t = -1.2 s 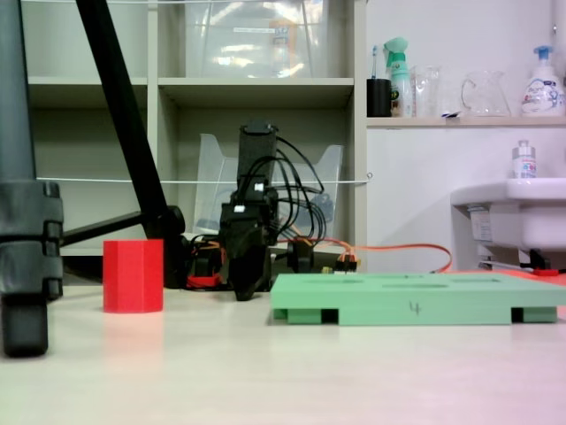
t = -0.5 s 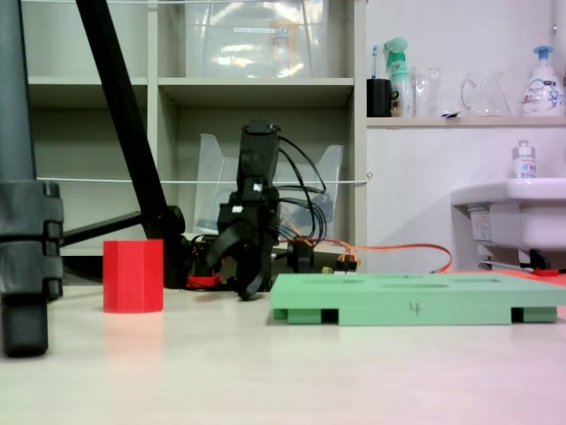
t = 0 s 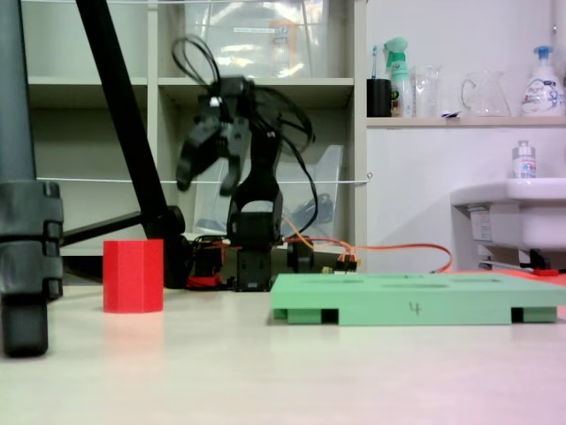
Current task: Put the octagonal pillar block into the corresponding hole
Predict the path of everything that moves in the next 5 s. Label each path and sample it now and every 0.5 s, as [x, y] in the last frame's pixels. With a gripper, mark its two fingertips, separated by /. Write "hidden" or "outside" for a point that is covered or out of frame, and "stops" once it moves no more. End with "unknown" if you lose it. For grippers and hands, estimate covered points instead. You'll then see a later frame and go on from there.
red octagonal pillar block: [134, 275] [134, 275] [134, 275] [135, 275] [136, 274] [143, 270] [226, 237] [293, 233] [330, 239] [332, 242] [334, 246]
black robot gripper: [182, 188]/[225, 193] [140, 207]/[200, 217] [97, 227]/[174, 242] [97, 239]/[172, 249] [97, 252]/[170, 256] [110, 247]/[181, 256] [194, 215]/[264, 226] [260, 212]/[330, 222] [295, 218]/[366, 227] [299, 222]/[369, 231] [301, 226]/[371, 236]

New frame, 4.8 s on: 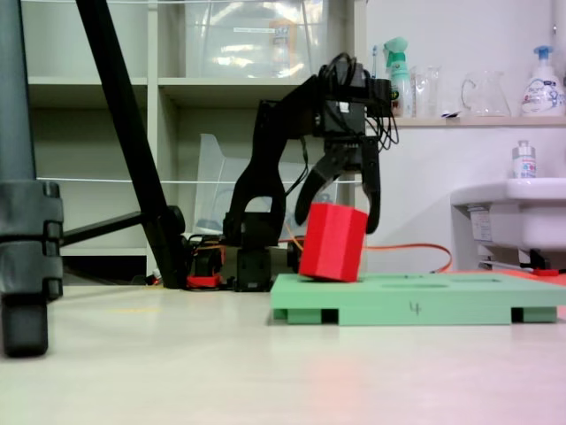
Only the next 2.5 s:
red octagonal pillar block: [333, 243] [336, 251] [333, 268] [331, 276] stops
black robot gripper: [300, 223]/[370, 232] [302, 231]/[373, 241] [297, 231]/[371, 244] [286, 243]/[347, 255] [274, 268]/[309, 274] [262, 293]/[271, 294]

